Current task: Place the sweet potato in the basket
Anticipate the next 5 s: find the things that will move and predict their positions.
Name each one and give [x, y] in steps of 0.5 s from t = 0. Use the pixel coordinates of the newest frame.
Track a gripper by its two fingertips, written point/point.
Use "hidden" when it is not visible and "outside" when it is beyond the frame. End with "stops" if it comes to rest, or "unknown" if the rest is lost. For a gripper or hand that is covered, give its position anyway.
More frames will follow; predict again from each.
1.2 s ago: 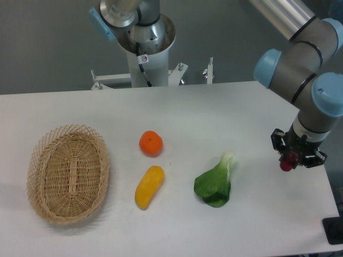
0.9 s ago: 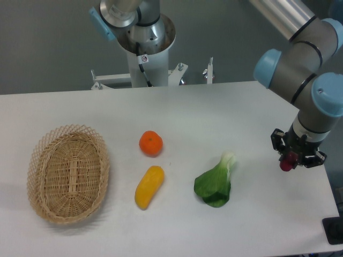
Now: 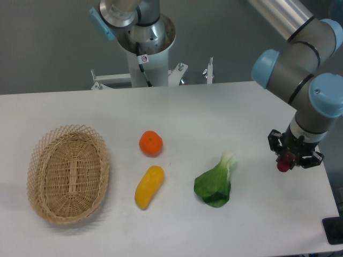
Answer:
purple sweet potato: [287, 159] [272, 163] [234, 170] [191, 174] [151, 171] [114, 165] [85, 164] [74, 174] [74, 190] [76, 193] [77, 193]
gripper: [291, 165]/[283, 160] [277, 169]/[269, 164] [239, 176]/[231, 171] [194, 181]/[187, 175] [153, 182]/[147, 177] [111, 174]/[106, 168] [82, 174]/[77, 167] [71, 181]/[61, 170] [76, 182]/[56, 160] [153, 188]/[126, 171] [225, 180]/[197, 163]

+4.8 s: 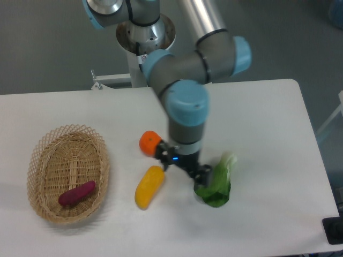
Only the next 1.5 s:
gripper: [200, 186]/[172, 169] [250, 174]/[222, 156] [280, 169]/[253, 150] [291, 169]/[264, 149]

